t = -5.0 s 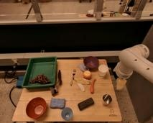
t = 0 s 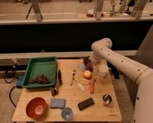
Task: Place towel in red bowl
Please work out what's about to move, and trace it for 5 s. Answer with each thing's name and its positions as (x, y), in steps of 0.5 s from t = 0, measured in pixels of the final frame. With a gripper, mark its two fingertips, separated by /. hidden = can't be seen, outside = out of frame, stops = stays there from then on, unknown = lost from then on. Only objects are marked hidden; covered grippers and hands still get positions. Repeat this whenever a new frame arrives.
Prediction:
robot's right gripper: (94, 73)/(89, 60) (92, 73)/(87, 60) (92, 73)/(87, 61) (92, 74)/(87, 62) (91, 71)/(84, 59) (86, 70)/(80, 60) (85, 70)/(78, 60) (84, 70)/(78, 60) (84, 71)/(77, 61) (84, 71)/(78, 62) (85, 72)/(79, 62)

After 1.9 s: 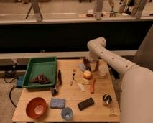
robot's right gripper: (92, 71)/(86, 59) (87, 70)/(80, 60) (85, 70)/(78, 60) (84, 70)/(78, 60) (84, 71)/(77, 61) (84, 71)/(78, 62) (85, 72)/(78, 62) (86, 73)/(79, 63) (84, 71)/(81, 66) (83, 68)/(83, 67) (83, 67)/(83, 66)

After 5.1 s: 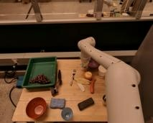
light blue-gray towel: (85, 65) (87, 65) (88, 64) (90, 64) (90, 65) (88, 67) (82, 70) (76, 73) (70, 77) (61, 82) (53, 87)
robot's right gripper: (84, 67)/(83, 65) (86, 65)/(85, 64) (89, 66)/(88, 64) (89, 66)/(88, 65) (90, 68)/(89, 66) (87, 69)/(86, 68) (82, 73)/(81, 71) (77, 75)/(76, 74) (71, 79)/(70, 78) (64, 83)/(62, 83) (56, 89)/(54, 89)

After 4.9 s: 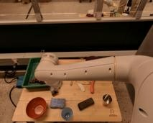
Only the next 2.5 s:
light blue-gray towel: (54, 87) (48, 91) (43, 95) (41, 97) (39, 99) (37, 101)
robot's right gripper: (57, 88)/(55, 87) (50, 92)/(48, 91) (46, 95)/(44, 95) (42, 98)/(40, 98) (40, 101)/(38, 100) (39, 102)/(37, 102)

